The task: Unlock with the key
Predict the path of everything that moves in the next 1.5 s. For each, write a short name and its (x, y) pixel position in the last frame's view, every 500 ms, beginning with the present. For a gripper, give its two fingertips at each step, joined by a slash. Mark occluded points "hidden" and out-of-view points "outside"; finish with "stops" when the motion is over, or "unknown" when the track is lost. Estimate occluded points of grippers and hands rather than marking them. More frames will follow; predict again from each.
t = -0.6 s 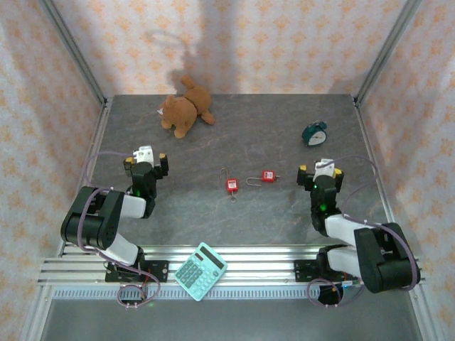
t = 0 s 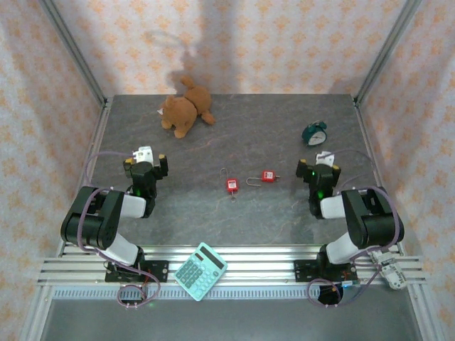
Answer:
robot's right gripper: (306, 161)/(330, 166) (309, 153)/(333, 159) stops

